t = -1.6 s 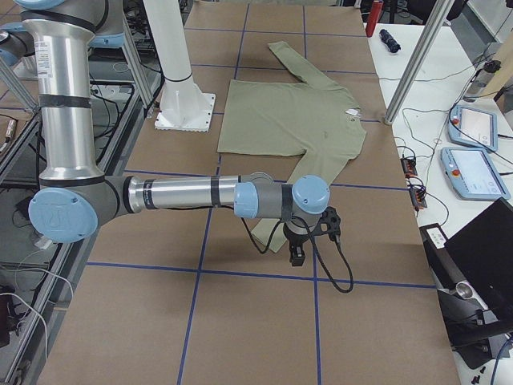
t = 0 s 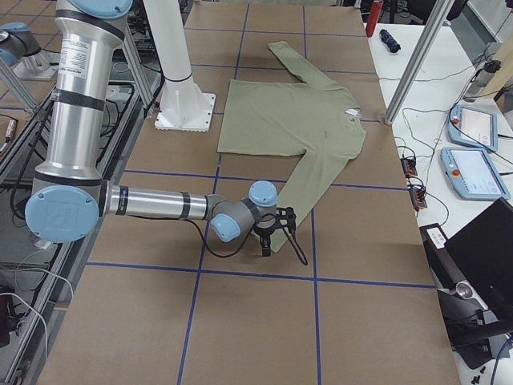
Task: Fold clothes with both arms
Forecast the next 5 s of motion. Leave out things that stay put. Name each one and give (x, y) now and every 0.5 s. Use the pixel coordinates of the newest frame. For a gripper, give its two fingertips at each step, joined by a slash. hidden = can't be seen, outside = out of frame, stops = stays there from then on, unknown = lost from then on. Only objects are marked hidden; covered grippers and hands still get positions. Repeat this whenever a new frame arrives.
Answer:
robot's right gripper: (264, 231)/(266, 253) (265, 232)/(267, 253) (265, 231)/(267, 252) (264, 231)/(266, 251) (263, 236)/(265, 248) (265, 237)/(265, 238) (268, 227)/(268, 228) (283, 204)/(284, 205) (307, 151)/(307, 152) (320, 105)/(321, 106) (317, 77)/(317, 78)

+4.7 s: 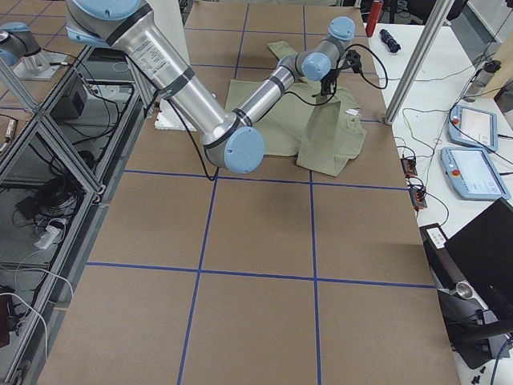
robot's left gripper: outside outside/(299, 0) outside/(299, 2) outside/(299, 2) outside/(299, 2) outside/(299, 2) outside/(302, 4) (295, 17)/(294, 23) (279, 30)/(280, 35) (273, 39)/(276, 45) (273, 39)/(276, 46)
robot's right gripper: (322, 93)/(323, 94) (310, 70)/(310, 71) (293, 65)/(293, 66) (293, 72)/(294, 72) (289, 65)/(290, 67) (285, 58)/(290, 68) (289, 66)/(293, 78) (295, 90)/(297, 103) (295, 118)/(298, 133) (294, 138)/(299, 154) (294, 140)/(299, 156)

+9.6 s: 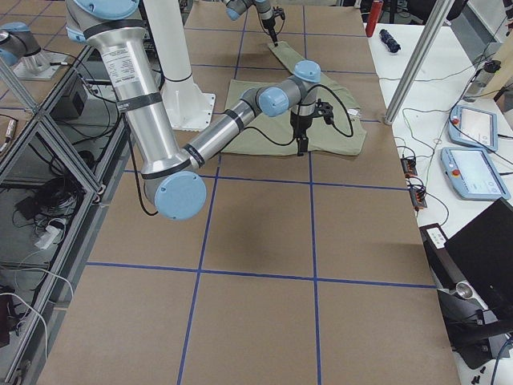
robot's left gripper: (274, 42)/(276, 47) (273, 40)/(276, 47) (273, 40)/(276, 47) (273, 40)/(276, 48) (274, 43)/(276, 48) (275, 46)/(275, 46) (275, 45)/(275, 46) (284, 50)/(284, 50) (307, 54)/(307, 54) (323, 63)/(323, 63) (299, 95)/(300, 95)
robot's right gripper: (296, 139)/(300, 155) (296, 139)/(300, 155) (296, 139)/(300, 155) (296, 139)/(300, 155) (296, 139)/(301, 155) (296, 139)/(301, 156) (295, 142)/(299, 159) (288, 150)/(291, 168) (282, 160)/(284, 178) (279, 165)/(281, 183) (279, 167)/(280, 185)

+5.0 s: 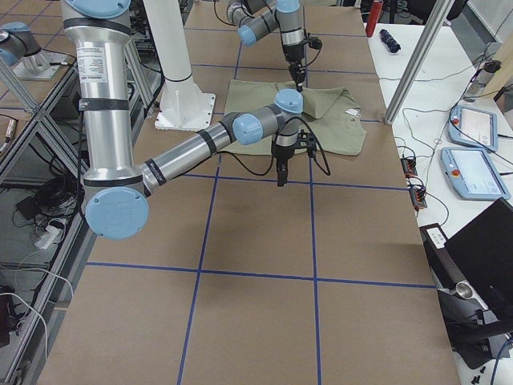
robot's left gripper: (300, 92)/(300, 92) (298, 107)/(298, 108) (282, 122)/(283, 123) (284, 105)/(289, 111) (282, 79)/(283, 86) (275, 64)/(274, 71) (272, 59)/(271, 66) stops
robot's right gripper: (279, 166)/(280, 185) (279, 167)/(281, 186) (281, 166)/(282, 184) (282, 160)/(283, 178) (279, 149)/(279, 167) (263, 140)/(261, 157) (238, 133)/(234, 149) (229, 141)/(224, 155) (225, 144)/(221, 157) (224, 147)/(221, 156) (223, 148)/(221, 156)

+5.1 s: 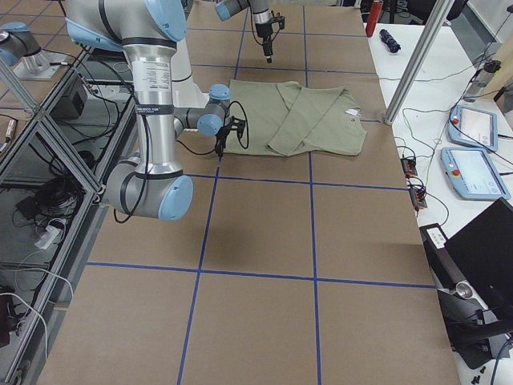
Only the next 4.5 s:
robot's left gripper: (271, 56)/(270, 63) (271, 56)/(270, 64) (270, 58)/(269, 65) (248, 70)/(249, 77) (236, 75)/(237, 83) (235, 77)/(237, 85) (235, 79)/(236, 86) (235, 81)/(236, 85) (235, 82)/(235, 83) (231, 74)/(231, 74)
robot's right gripper: (223, 148)/(221, 156) (222, 151)/(222, 153) (222, 148)/(222, 149) (223, 141)/(223, 141) (224, 137)/(224, 137) (225, 136)/(225, 136) (226, 135)/(225, 135) (226, 135)/(226, 135) (226, 134)/(226, 134) (220, 131)/(220, 131)

